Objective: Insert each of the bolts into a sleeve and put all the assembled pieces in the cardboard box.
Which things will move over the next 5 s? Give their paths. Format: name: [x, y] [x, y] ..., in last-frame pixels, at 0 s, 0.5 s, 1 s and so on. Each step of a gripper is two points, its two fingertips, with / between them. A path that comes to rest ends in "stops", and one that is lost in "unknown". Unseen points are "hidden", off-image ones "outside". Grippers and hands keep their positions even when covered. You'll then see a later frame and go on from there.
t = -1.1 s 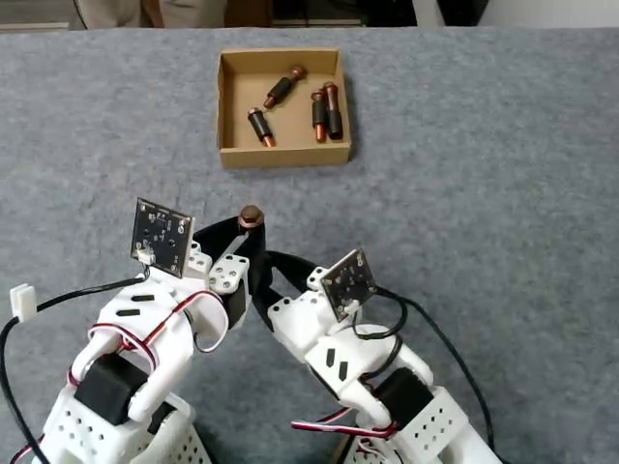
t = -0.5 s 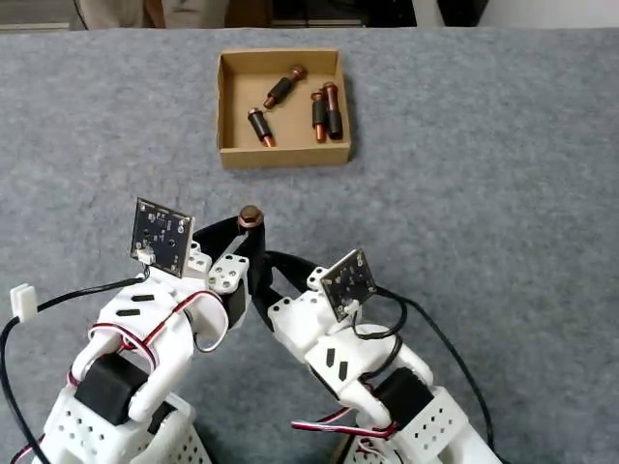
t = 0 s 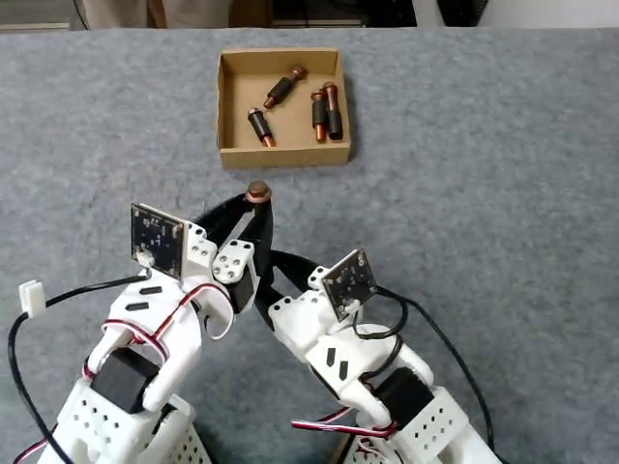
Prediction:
copper bolt: [260, 213] [256, 220] [256, 226] [249, 225] [251, 218] [262, 213] [275, 220] [279, 222] [294, 204] [297, 163] [299, 123]
black sleeve: hidden hidden hidden hidden hidden [269, 245] [275, 232] [276, 230] [291, 219] hidden hidden
left gripper: [251, 198]/[266, 200] [246, 206]/[262, 208] [243, 212]/[260, 213] [240, 217]/[293, 225] [237, 217]/[301, 228] [216, 219]/[285, 236] [183, 226]/[261, 250] [177, 223]/[253, 242] [139, 215]/[214, 217] [127, 235]/[198, 229] [114, 254]/[183, 240]
right gripper: [249, 264]/[264, 255] [248, 265]/[263, 256] [248, 266]/[264, 257] [249, 267]/[266, 257] [252, 261]/[270, 251] [257, 243]/[280, 233] [259, 225]/[287, 212] [263, 220]/[290, 208] [279, 202]/[306, 193] [283, 165]/[308, 158] [286, 129]/[309, 124]

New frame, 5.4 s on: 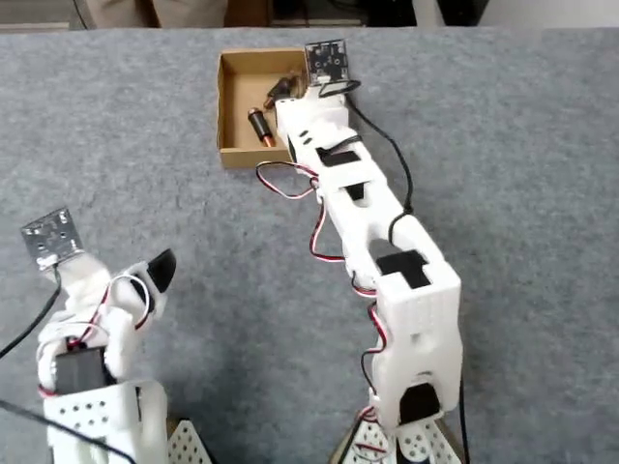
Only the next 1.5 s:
left gripper: [104, 269]/[170, 249] [109, 286]/[173, 269] [104, 293]/[165, 278] [97, 293]/[156, 279]
right gripper: [289, 101]/[310, 96] [299, 136]/[313, 132] [317, 191]/[327, 187] [332, 232]/[340, 228]

